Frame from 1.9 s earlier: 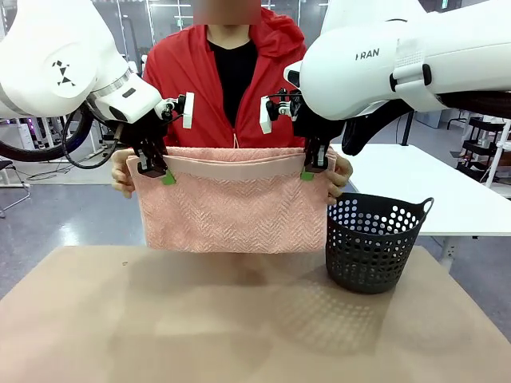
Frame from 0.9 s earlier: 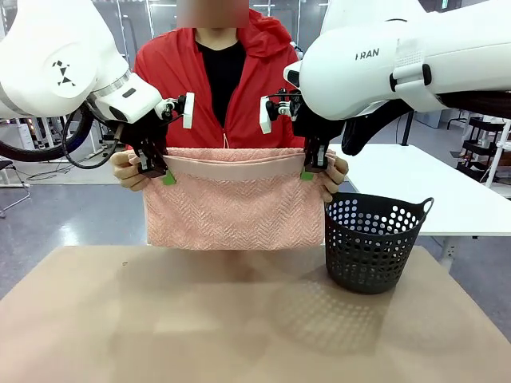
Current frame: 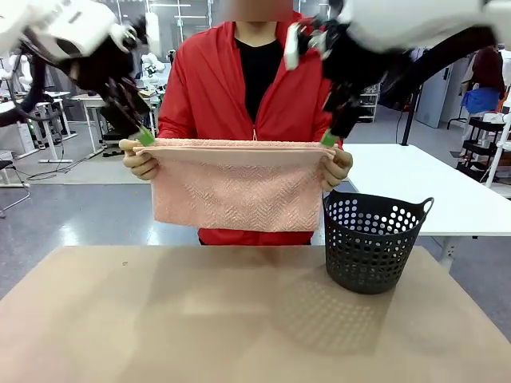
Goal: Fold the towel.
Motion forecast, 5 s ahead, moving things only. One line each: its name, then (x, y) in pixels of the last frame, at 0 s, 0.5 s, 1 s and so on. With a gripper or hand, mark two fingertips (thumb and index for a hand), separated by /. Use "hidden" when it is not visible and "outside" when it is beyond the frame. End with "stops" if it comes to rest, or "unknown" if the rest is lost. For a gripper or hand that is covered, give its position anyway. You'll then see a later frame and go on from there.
pink towel: (236, 185) (229, 191) (223, 235) (217, 279) (234, 275) (248, 274) (257, 276) (248, 293) (240, 328) stops
hand on the left: (141, 144)/(150, 156) (136, 160)/(148, 172) (152, 215)/(146, 222) (168, 271)/(144, 272) (214, 239)/(198, 243) (245, 235)/(239, 242) (252, 236)/(253, 244) (194, 233)/(190, 234) (184, 239)/(181, 244) (169, 243)/(163, 248) (199, 247)/(193, 253)
hand on the right: (330, 150)/(322, 162) (314, 164)/(308, 179) (296, 215)/(301, 225) (279, 266)/(295, 272) (282, 264)/(293, 268) (277, 252)/(292, 264) (271, 245)/(290, 264) (269, 273)/(286, 282) (268, 299)/(285, 308) (285, 269)/(290, 274) (305, 229)/(308, 232)
robot's left gripper: (150, 144)/(149, 115) (70, 124)/(55, 101) outside stops
robot's right gripper: (329, 113)/(326, 145) (417, 103)/(402, 127) (472, 118)/(446, 134) stops

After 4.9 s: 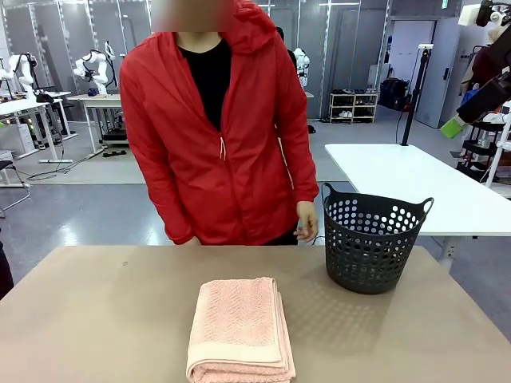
pink towel: (240, 330) (240, 330) (240, 330) (240, 330) (240, 330) (240, 330) (240, 330) (243, 330) (248, 330) (229, 328) (172, 323)
black perforated basket: (373, 241) (373, 241) (382, 208) (392, 167) (400, 151) stops
hand on the left: (198, 247)/(192, 252) (203, 247)/(196, 254) (247, 240)/(246, 246) (302, 232)/(308, 234) (327, 224)/(335, 225) (318, 227)/(326, 228) (321, 231)/(328, 231) (327, 227)/(334, 227) (328, 221)/(335, 221) (329, 217)/(336, 217) (330, 217)/(337, 217)
hand on the right: (296, 235)/(302, 239) (339, 208)/(335, 206) (357, 179)/(352, 180) (368, 150)/(365, 156) (376, 134)/(374, 150) (358, 157)/(355, 167) outside outside outside outside outside
robot's left gripper: outside (4, 141)/outside (59, 208)/(42, 210) (103, 266)/(89, 277) (156, 292)/(140, 306) (186, 313)/(167, 329) (206, 322)/(188, 341) (224, 322)/(211, 335) (226, 325)/(216, 335) (221, 326)/(218, 329) (194, 312)/(192, 314)

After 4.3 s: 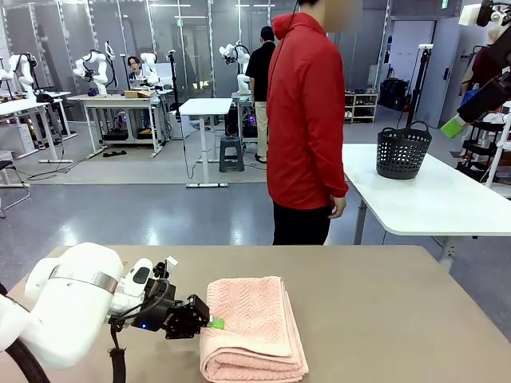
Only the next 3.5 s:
pink towel: (252, 330) (195, 325) (139, 320) (85, 315) (45, 311) (43, 315) (42, 317) (42, 318)
robot's left gripper: (223, 328)/(218, 332) (214, 321)/(212, 324) (149, 299)/(146, 301) (47, 306)/(45, 307) (14, 293)/(8, 297) (13, 292)/(2, 300) (3, 291)/outside outside

